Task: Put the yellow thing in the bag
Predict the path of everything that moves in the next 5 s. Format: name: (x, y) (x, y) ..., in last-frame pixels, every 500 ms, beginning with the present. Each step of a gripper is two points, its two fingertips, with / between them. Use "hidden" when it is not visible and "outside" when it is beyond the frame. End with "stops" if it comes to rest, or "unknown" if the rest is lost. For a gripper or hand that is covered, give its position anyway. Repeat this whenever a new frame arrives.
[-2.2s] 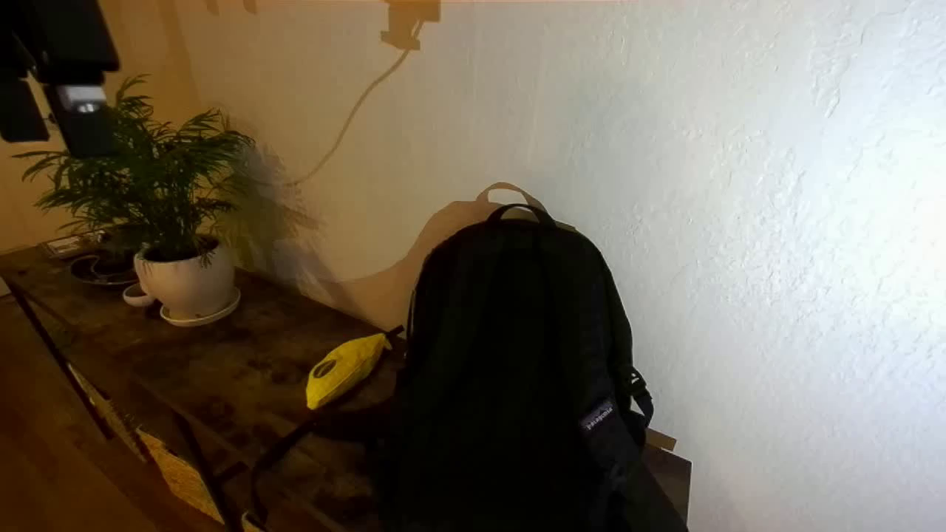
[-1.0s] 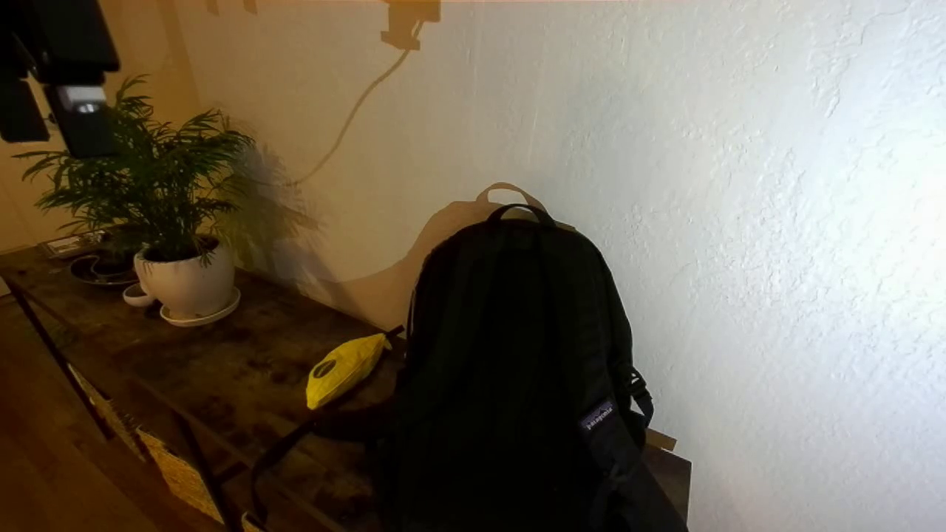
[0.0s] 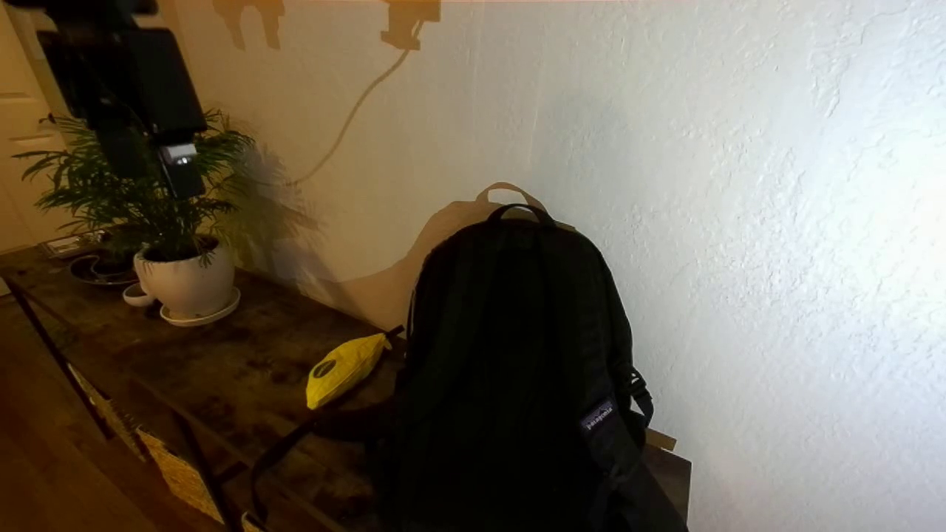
gripper: (191, 191)/(139, 174) (251, 244)/(203, 224) (259, 248)/(211, 228) (278, 261)/(230, 242) (337, 285)/(291, 267) (353, 297)/(308, 279) (354, 302)/(309, 285) (363, 339)/(319, 323) (368, 345)/(326, 331) (368, 347)/(328, 333) (367, 357)/(327, 344)

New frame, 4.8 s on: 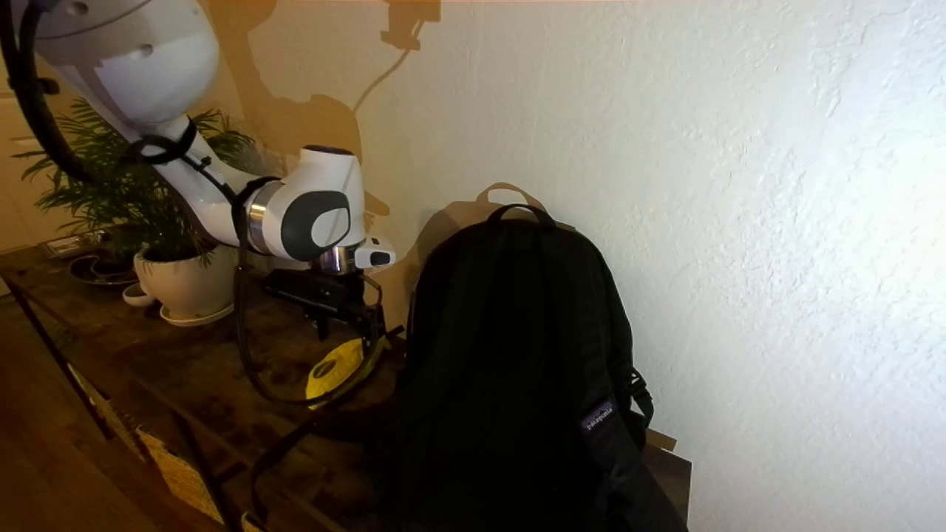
yellow banana-shaped pouch: (347, 368) (347, 368) (347, 368) (347, 368) (347, 368) (348, 367) (348, 359) (341, 340) (323, 319) (317, 293) (316, 278)
gripper: (367, 353)/(327, 339) (368, 362)/(329, 348) (374, 372)/(336, 356) (368, 377)/(331, 358) (366, 377)/(330, 358) (360, 379)/(332, 364) (353, 366)/(341, 360) (344, 339)/(334, 335) (324, 319)/(313, 315) (318, 292)/(308, 288) (318, 280)/(309, 277)

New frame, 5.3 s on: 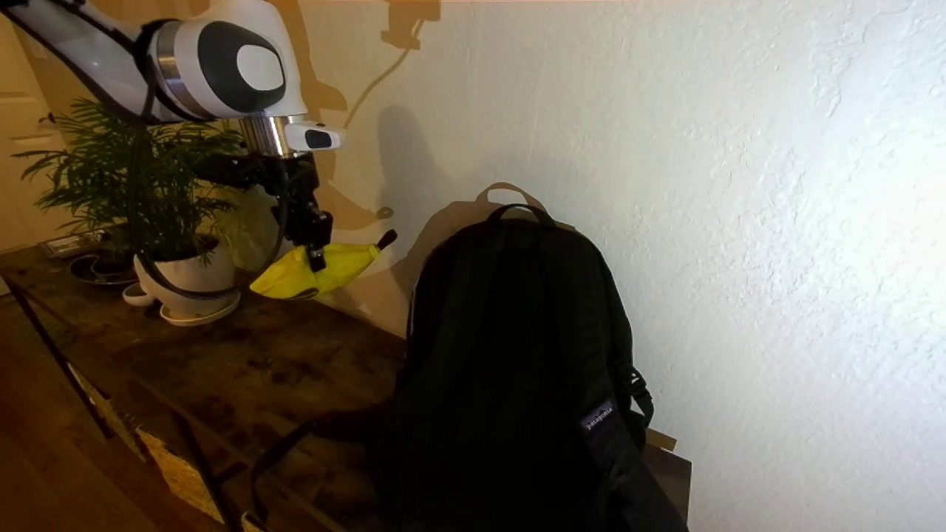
yellow banana-shaped pouch: (316, 270) (319, 272) (345, 274) (381, 276) (392, 272) (386, 270) (384, 276) (399, 278) (409, 279) (410, 280) (404, 286)
gripper: (320, 269)/(313, 266) (317, 267)/(311, 264) (353, 271)/(347, 270) (389, 276)/(382, 274) (400, 270)/(393, 268) (389, 265)/(382, 263) (385, 275)/(379, 274) (402, 278)/(395, 276) (411, 279)/(404, 278) (414, 279)/(407, 278) (408, 288)/(402, 287)

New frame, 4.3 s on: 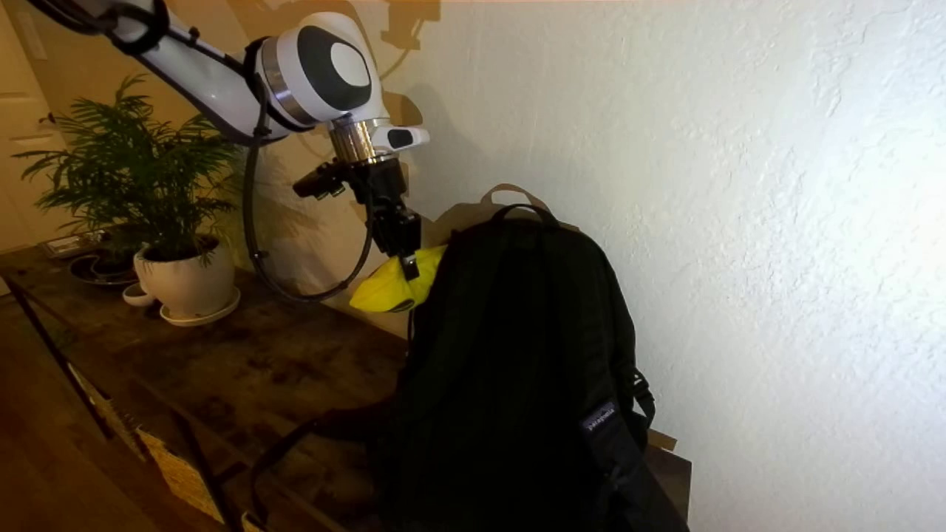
yellow banana-shaped pouch: (412, 278) (406, 284) (399, 290) (411, 285) (436, 270) (440, 282) (443, 289) (447, 299) (452, 309) (449, 323) (445, 338)
gripper: (414, 278)/(407, 277) (411, 285)/(404, 284) (404, 290)/(398, 289) (415, 287)/(409, 286) (442, 271)/(436, 271) (451, 283)/(445, 284) (455, 287)/(449, 289) (462, 295)/(456, 299) (469, 297)/(461, 304) (461, 282)/(438, 299) (426, 252)/(392, 271)

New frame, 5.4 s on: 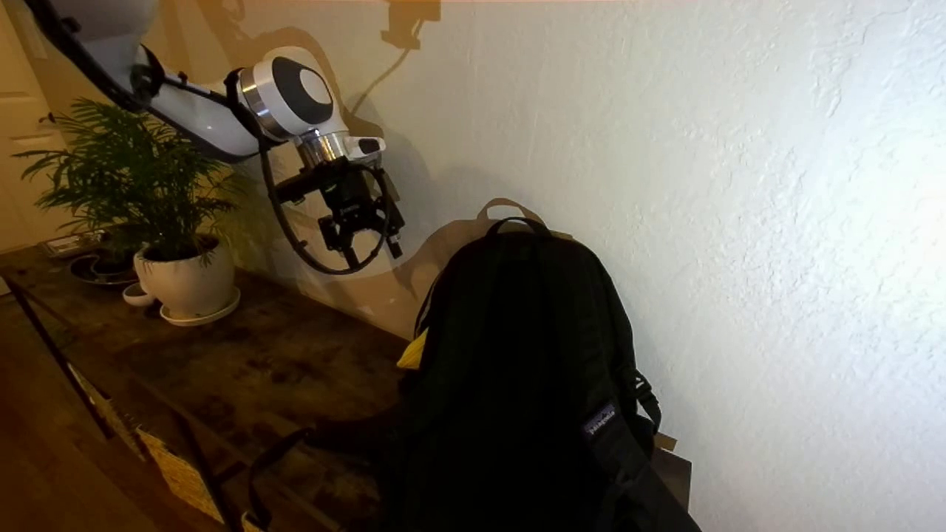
gripper: (398, 256)/(360, 268) (382, 290)/(342, 292) (390, 315)/(350, 314) (404, 327)/(365, 326) (427, 319)/(390, 318) (436, 319)/(400, 317) (443, 319)/(411, 318) (436, 323)/(421, 322) (425, 322)/(423, 322) (415, 305)/(412, 305) (404, 271)/(402, 271)

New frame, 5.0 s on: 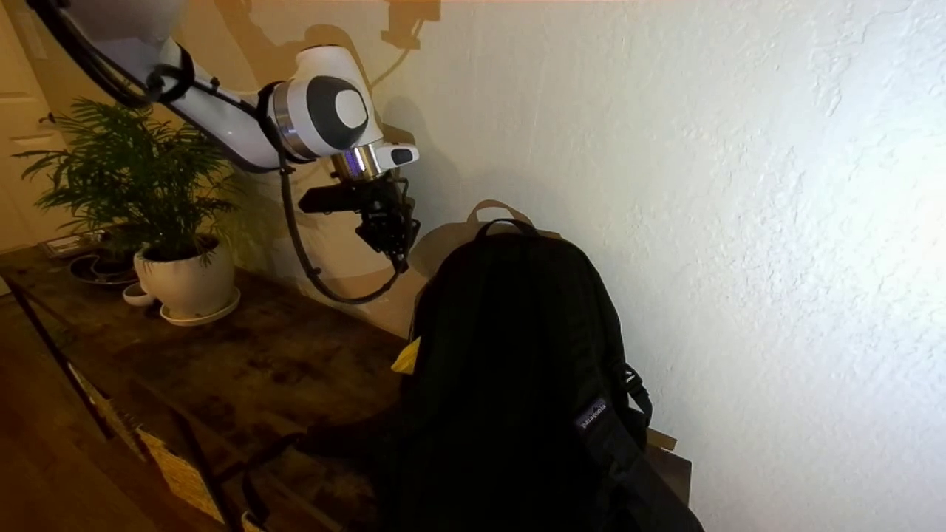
yellow banana-shaped pouch: (439, 341) (439, 341) (439, 341) (439, 341) (439, 341) (439, 341) (439, 341) (439, 341) (438, 343) (432, 334) (426, 325)
gripper: (404, 271)/(402, 271) (381, 296)/(363, 294) (399, 309)/(367, 305) (427, 315)/(392, 308) (427, 309)/(394, 299) (428, 316)/(394, 306) (439, 317)/(409, 311) (438, 317)/(425, 314) (434, 318)/(433, 318) (426, 308)/(425, 307) (425, 285)/(424, 285)

